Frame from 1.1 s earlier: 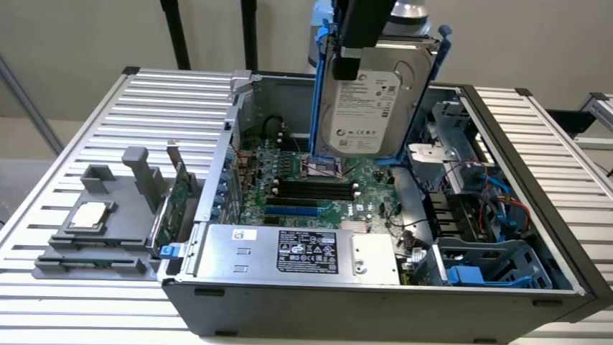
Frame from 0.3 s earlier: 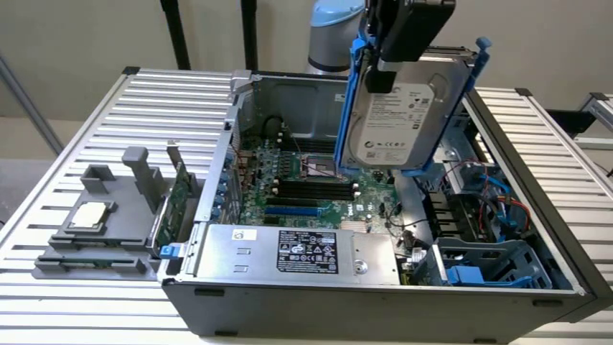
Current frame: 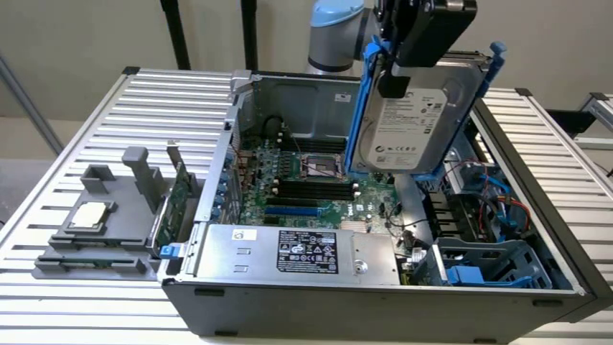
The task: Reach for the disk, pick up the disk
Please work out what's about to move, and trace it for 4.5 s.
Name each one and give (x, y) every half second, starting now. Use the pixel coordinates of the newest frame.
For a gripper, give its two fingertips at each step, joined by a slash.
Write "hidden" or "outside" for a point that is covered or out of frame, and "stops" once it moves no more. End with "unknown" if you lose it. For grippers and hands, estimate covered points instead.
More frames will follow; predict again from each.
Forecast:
hard disk in blue caddy: (419, 118) (436, 126) (457, 135) (478, 144) (500, 151) (519, 158) (537, 166) (549, 174) (558, 181) (560, 181)
black robot gripper: (391, 96)/(389, 83) (411, 104)/(409, 91) (434, 113)/(430, 99) (457, 122)/(452, 108) (484, 129)/(478, 116) (509, 137)/(502, 123) (533, 145)/(524, 132) (548, 153)/(539, 139) (560, 160)/(550, 146) (562, 160)/(553, 146)

